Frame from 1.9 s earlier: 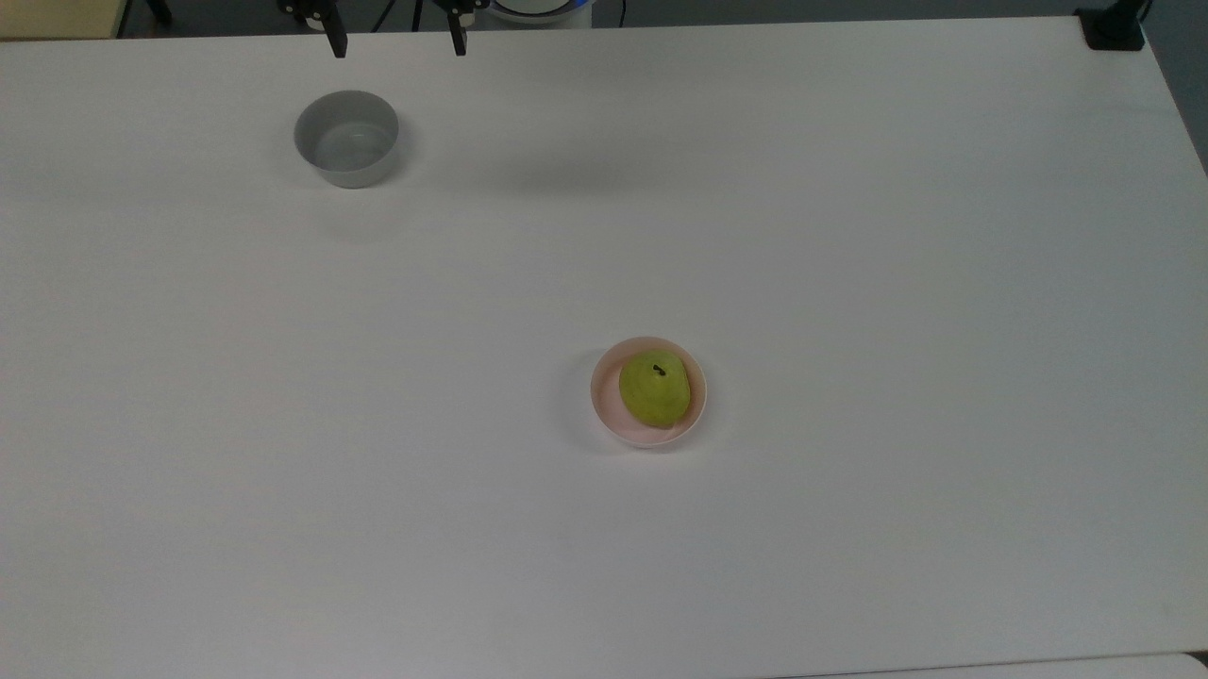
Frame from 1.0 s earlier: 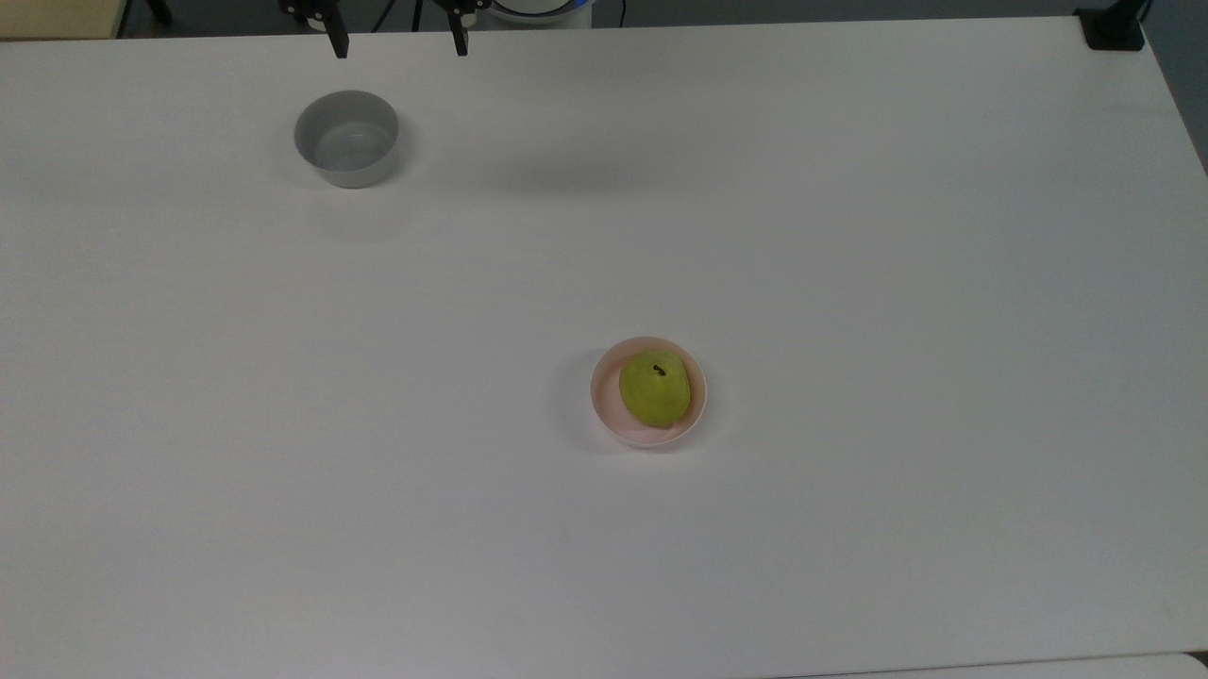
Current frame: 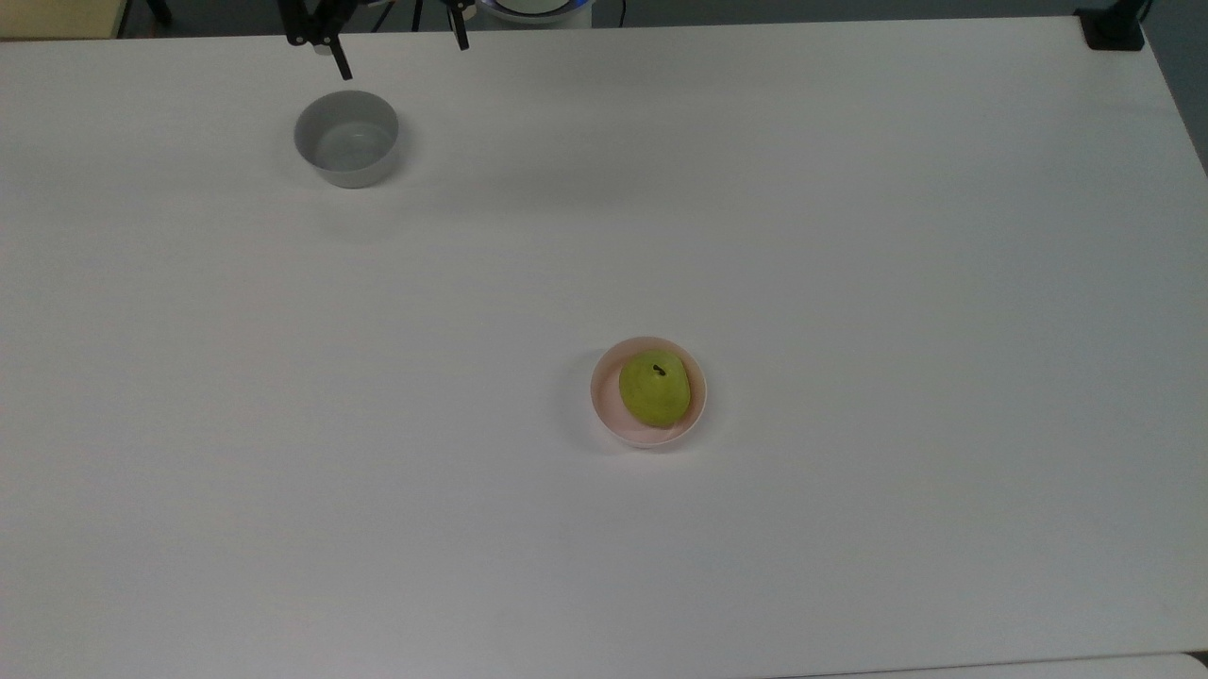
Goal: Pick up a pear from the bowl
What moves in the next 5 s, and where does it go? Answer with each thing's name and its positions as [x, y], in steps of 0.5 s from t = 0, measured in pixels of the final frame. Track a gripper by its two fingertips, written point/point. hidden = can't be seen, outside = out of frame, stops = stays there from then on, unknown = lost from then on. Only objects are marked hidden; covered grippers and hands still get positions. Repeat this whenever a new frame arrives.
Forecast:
green pear: [655, 389] [655, 389] [655, 389] [655, 389] [655, 389] [655, 389] [655, 389] [654, 390] [649, 394] [629, 373] [591, 300]
black two-finger gripper: [347, 77]/[464, 47] [383, 121]/[491, 85] [458, 191]/[559, 159] [535, 260]/[637, 243] [592, 316]/[691, 308] [607, 349]/[703, 342] [610, 373]/[701, 368] [621, 388]/[687, 384] [623, 395]/[680, 391] [599, 373]/[661, 370] [558, 300]/[623, 300]

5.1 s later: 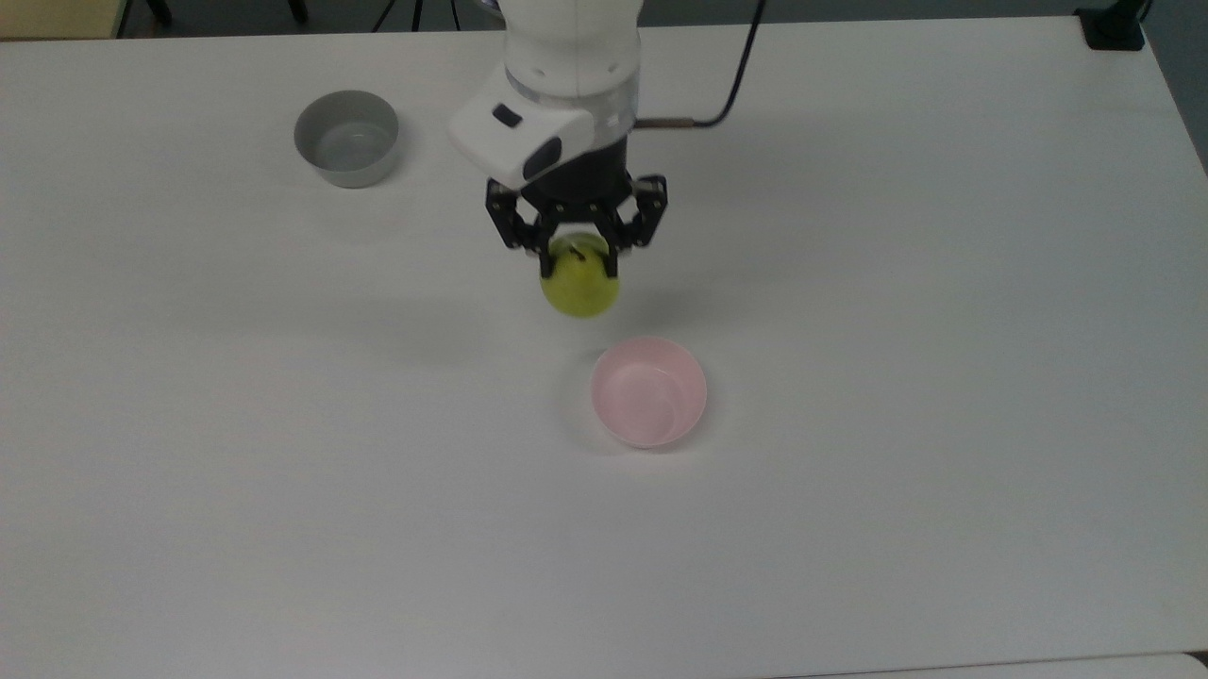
green pear: [579, 275] [521, 161] [453, 88] [365, 75] [314, 153] [308, 267] [331, 359] stops
black two-finger gripper: [546, 275]/[611, 275] [486, 163]/[554, 159] [413, 88]/[485, 80] [321, 74]/[395, 65] [269, 152]/[341, 146] [268, 266]/[335, 263] [291, 355]/[352, 355] [287, 366]/[360, 364] [259, 349]/[360, 349] [257, 213]/[365, 215] [300, 87]/[411, 100]

